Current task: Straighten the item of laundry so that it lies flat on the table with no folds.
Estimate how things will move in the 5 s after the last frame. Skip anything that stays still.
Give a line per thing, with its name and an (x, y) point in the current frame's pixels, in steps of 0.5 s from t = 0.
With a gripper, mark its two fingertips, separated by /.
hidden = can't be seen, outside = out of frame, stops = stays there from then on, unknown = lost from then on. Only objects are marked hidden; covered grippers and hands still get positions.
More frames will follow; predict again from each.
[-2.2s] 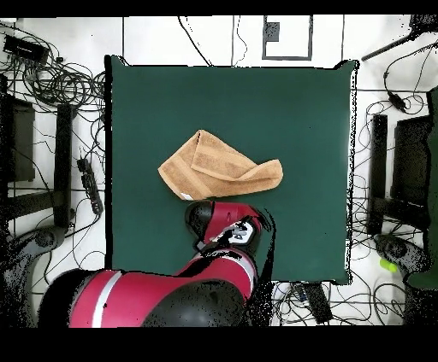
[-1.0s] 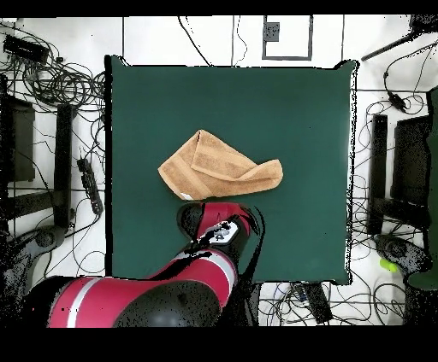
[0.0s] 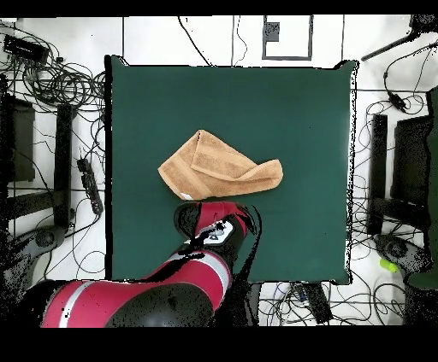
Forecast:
gripper: (229, 256)/(229, 256) (229, 254)/(229, 254) (232, 242)/(232, 242) (234, 207)/(234, 207) (228, 187)/(228, 187) (228, 185)/(228, 185) (226, 187)/(226, 187) (223, 186)/(223, 186) (218, 173)/(218, 173) (217, 166)/(217, 166) (216, 169)/(216, 169)

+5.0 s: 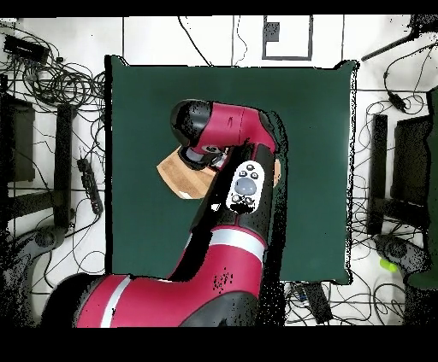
gripper: (216, 169)/(216, 169) (214, 168)/(214, 168) (214, 164)/(214, 164) (214, 167)/(214, 167) (212, 169)/(212, 169) (207, 179)/(207, 179) (202, 192)/(202, 192) (205, 195)/(205, 195) stops

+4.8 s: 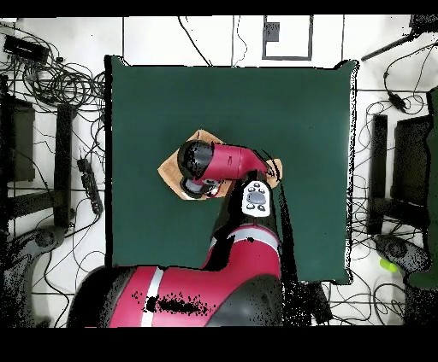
tan towel: (216, 169) (216, 169) (216, 169) (216, 169) (216, 169) (216, 168) (217, 167) (217, 166) (217, 165) (218, 162) (222, 154)
gripper: (207, 194)/(207, 194) (208, 193)/(208, 193) (208, 193)/(208, 193) (208, 193)/(208, 193) (208, 193)/(208, 193) (208, 192)/(208, 192) (208, 189)/(208, 189) (209, 189)/(209, 189) (209, 188)/(209, 188) (210, 187)/(210, 187) (216, 176)/(216, 176)

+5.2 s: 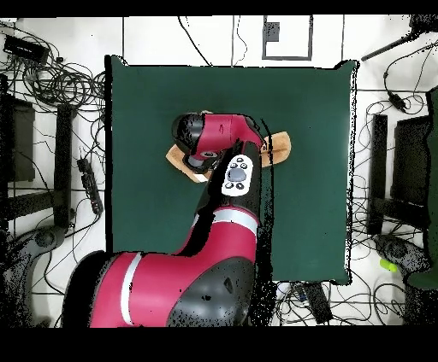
gripper: (218, 172)/(218, 172) (219, 170)/(219, 170) (219, 169)/(219, 169) (218, 166)/(218, 166) (218, 159)/(218, 159) (222, 153)/(222, 153) (222, 152)/(222, 152) (222, 152)/(222, 152) stops

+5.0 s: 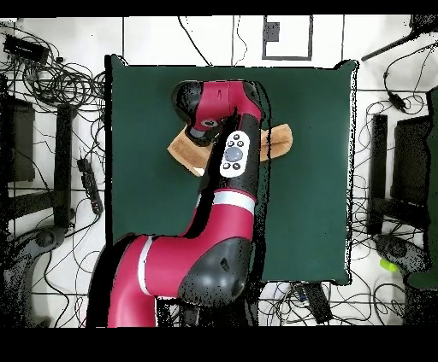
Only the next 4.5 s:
tan towel: (225, 141) (227, 138) (231, 124) (235, 108) (238, 92) (238, 90) (237, 92) (235, 96) (234, 101) (233, 104)
gripper: (223, 148)/(223, 148) (224, 146)/(224, 146) (229, 131)/(229, 131) (233, 116)/(233, 116) (236, 96)/(236, 96) (236, 96)/(236, 96) (236, 100)/(236, 100) (234, 106)/(234, 106) (234, 113)/(234, 113) (234, 115)/(234, 115)

